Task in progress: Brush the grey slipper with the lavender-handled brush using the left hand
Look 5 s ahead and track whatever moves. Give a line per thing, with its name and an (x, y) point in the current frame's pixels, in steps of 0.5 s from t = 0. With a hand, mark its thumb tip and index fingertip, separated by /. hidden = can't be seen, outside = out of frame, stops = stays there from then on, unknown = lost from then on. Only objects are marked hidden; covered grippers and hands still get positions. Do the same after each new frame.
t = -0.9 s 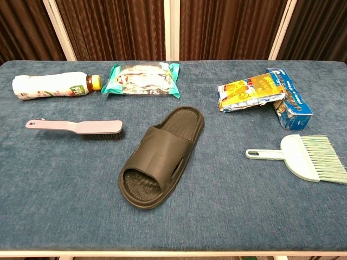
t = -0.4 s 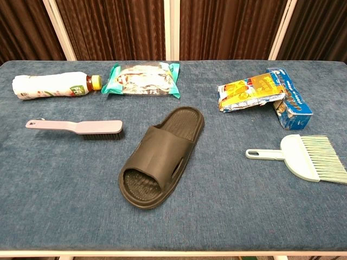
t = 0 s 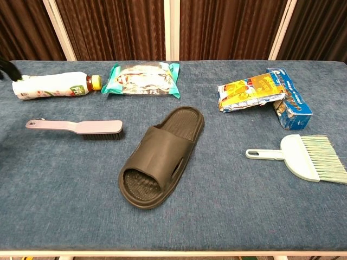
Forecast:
lavender-handled brush: (80, 129) (80, 129) (80, 129) (79, 130) (77, 131) (76, 108) (69, 46) (83, 106) (110, 121) (117, 128) (128, 129)
left robot hand: (1, 79)/(17, 81) (43, 138)/(66, 115) (53, 148)/(69, 126) (54, 156)/(65, 137) (61, 156)/(61, 145) (75, 125)/(60, 120) (74, 73)/(48, 74) (80, 121)/(42, 118) (103, 134)/(68, 132) (109, 138)/(76, 135) (118, 138)/(89, 134)
right robot hand: outside outside outside outside outside outside outside (236, 127)/(186, 90) (201, 140)/(159, 111) (196, 139)/(158, 116) (194, 136)/(160, 116)

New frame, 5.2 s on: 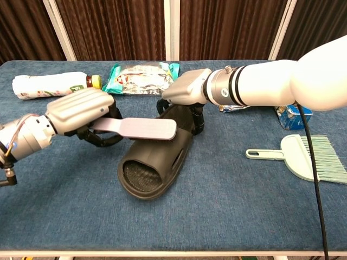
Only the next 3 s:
lavender-handled brush: (132, 128) (126, 149) (127, 126) (125, 155) (124, 133) (119, 141) (98, 128)
left robot hand: (123, 136)/(95, 133) (113, 155)/(87, 149) (118, 134)/(90, 130) (113, 160)/(86, 153) (114, 146)/(88, 141) (110, 151)/(80, 145) (90, 138)/(60, 134)
right robot hand: (194, 134)/(161, 114) (191, 133)/(159, 114) (192, 134)/(160, 115) (192, 134)/(160, 115) (192, 133)/(160, 114) (194, 135)/(162, 116) (203, 123)/(163, 93)

